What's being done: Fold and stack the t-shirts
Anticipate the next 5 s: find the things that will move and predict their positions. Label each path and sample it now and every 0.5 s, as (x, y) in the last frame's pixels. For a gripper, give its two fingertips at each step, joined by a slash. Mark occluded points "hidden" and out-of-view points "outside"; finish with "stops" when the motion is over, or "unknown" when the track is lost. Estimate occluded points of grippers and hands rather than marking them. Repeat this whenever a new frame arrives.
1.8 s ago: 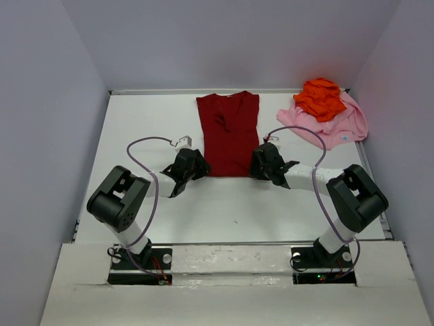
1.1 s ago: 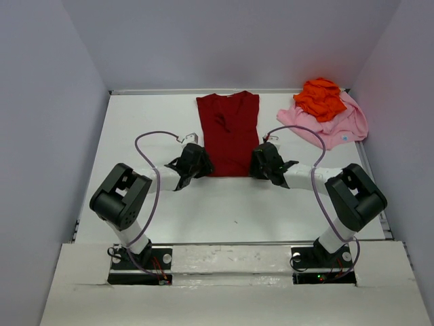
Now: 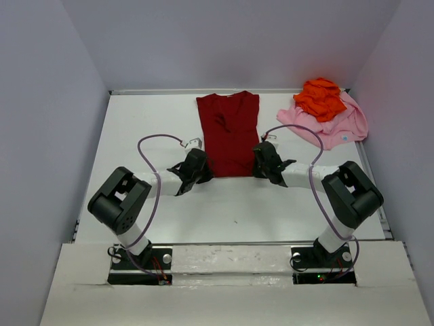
dark red t-shirt: (230, 133) (235, 147) (236, 158) (236, 160) (235, 154) (234, 142) (234, 134) (234, 127) (233, 124) stops
left gripper: (213, 175)/(211, 177) (216, 190)/(214, 193) (211, 195)/(209, 198) (209, 194)/(207, 196) (212, 169)/(210, 172) (215, 147)/(213, 150) (217, 132)/(215, 134) (217, 120)/(215, 122) (214, 120)/(199, 121) (212, 123)/(185, 124) (209, 116)/(185, 121)
right gripper: (254, 174)/(257, 177) (259, 190)/(262, 192) (263, 195)/(266, 199) (259, 192)/(262, 194) (253, 169)/(256, 172) (249, 148)/(252, 151) (251, 132)/(253, 134) (251, 119)/(254, 120) (244, 117)/(259, 117) (241, 119)/(266, 118) (241, 128)/(264, 128)

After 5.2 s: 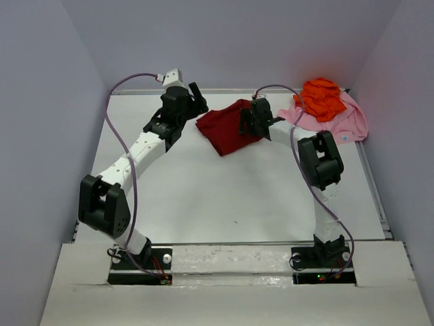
dark red t-shirt: (230, 127) (234, 152) (237, 156) (239, 161) (241, 162) (241, 162) (243, 162) (246, 164) (248, 166) stops
left gripper: (207, 110)/(184, 119) (203, 115)/(181, 124) (204, 126)/(183, 134) (206, 138)/(185, 145) (207, 140)/(186, 147) (207, 139)/(187, 147) (208, 140)/(187, 147) (209, 140)/(189, 148) (211, 141)/(190, 148) (213, 142)/(193, 149) (215, 143)/(194, 150)
right gripper: (241, 134)/(262, 135) (239, 170)/(259, 173) (243, 159)/(265, 161) (247, 149)/(271, 149) (251, 146)/(270, 147) (255, 145)/(266, 147) (261, 147)/(267, 149) (269, 156)/(274, 158) (268, 163)/(279, 165) (261, 156)/(278, 157) (259, 155)/(267, 156)

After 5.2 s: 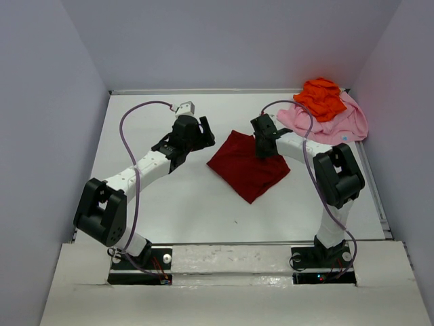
dark red t-shirt: (248, 166) (248, 164) (249, 156) (250, 153) (251, 152) (249, 153) (245, 154) (240, 155) (236, 156) stops
left gripper: (214, 143)/(194, 150) (214, 143)/(194, 150) (214, 144)/(194, 151) (217, 146)/(197, 152) (226, 146)/(205, 151) (248, 133)/(227, 140) (245, 131)/(225, 140) (231, 136)/(213, 145) (216, 139)/(199, 147) (213, 168)/(195, 177) (212, 178)/(193, 188)
right gripper: (260, 156)/(264, 157) (259, 151)/(263, 152) (256, 140)/(262, 141) (255, 133)/(270, 135) (256, 136)/(278, 139) (253, 153)/(274, 156) (251, 156)/(272, 159) (249, 156)/(270, 158) (248, 156)/(270, 156) (261, 171)/(283, 175) (257, 177)/(279, 180)

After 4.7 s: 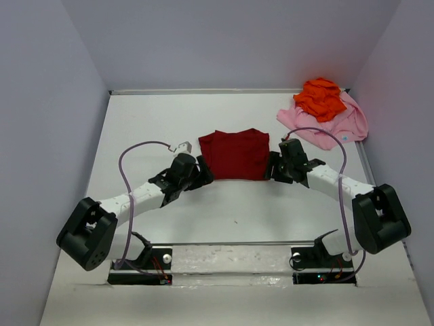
left gripper: (212, 179)/(193, 189) (212, 178)/(193, 188) (212, 176)/(194, 187) (208, 172)/(190, 183) (204, 171)/(186, 183) (202, 168)/(182, 181) (203, 173)/(184, 185) (205, 169)/(188, 182) (208, 165)/(192, 178) (210, 164)/(193, 178) (211, 162)/(194, 177)
right gripper: (267, 178)/(288, 183) (251, 177)/(272, 179) (235, 176)/(256, 175) (235, 186)/(244, 177) (230, 184)/(235, 176) (223, 178)/(227, 174) (221, 177)/(224, 173) (221, 175)/(224, 172) (221, 174)/(224, 171) (221, 168)/(224, 164) (221, 168)/(224, 164)

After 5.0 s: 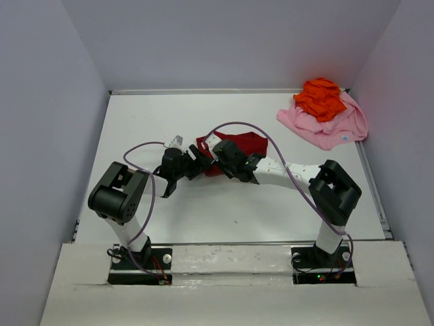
dark red t-shirt: (233, 154) (233, 154) (233, 155) (233, 156) (234, 157) (233, 156) (231, 153) (202, 120) (182, 117) (156, 112) (136, 111)
left gripper: (211, 162)/(194, 177) (212, 159)/(197, 175) (211, 158)/(196, 173) (209, 156)/(195, 170) (209, 153)/(199, 165) (210, 150)/(204, 158) (209, 144)/(207, 148) (186, 104)/(183, 107) (163, 111)/(161, 113) (137, 107)/(134, 110) (119, 108)/(114, 112)
right gripper: (221, 168)/(224, 164) (221, 168)/(224, 165) (221, 169)/(224, 165) (220, 171)/(226, 166) (222, 176)/(231, 169) (227, 185)/(239, 176) (232, 193)/(247, 184) (228, 201)/(245, 193) (227, 204)/(243, 197) (227, 209)/(244, 201) (228, 211)/(245, 203)

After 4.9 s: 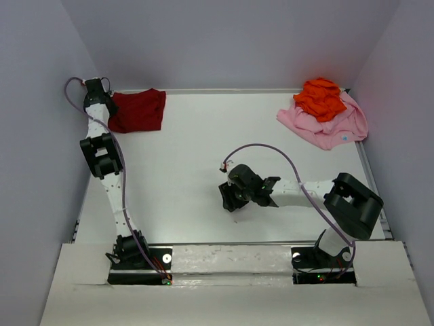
dark red t-shirt: (136, 111) (135, 111) (149, 110) (159, 111) (157, 111) (150, 111) (143, 111) (138, 111) stops
left gripper: (117, 109)/(115, 111) (124, 106)/(109, 114) (144, 97)/(125, 105) (159, 87)/(138, 95) (163, 103)/(146, 111) (158, 105)/(143, 112) (152, 108)/(140, 114) (154, 114)/(143, 119) (178, 132)/(162, 136) (202, 150)/(182, 152) (215, 160)/(192, 161)
right gripper: (229, 211)/(245, 203) (228, 211)/(245, 203) (228, 211)/(246, 203) (230, 211)/(248, 203) (230, 210)/(248, 202) (230, 210)/(248, 202) (230, 210)/(248, 202) (230, 209)/(248, 202) (232, 205)/(250, 199) (233, 201)/(252, 196) (234, 198)/(253, 194)

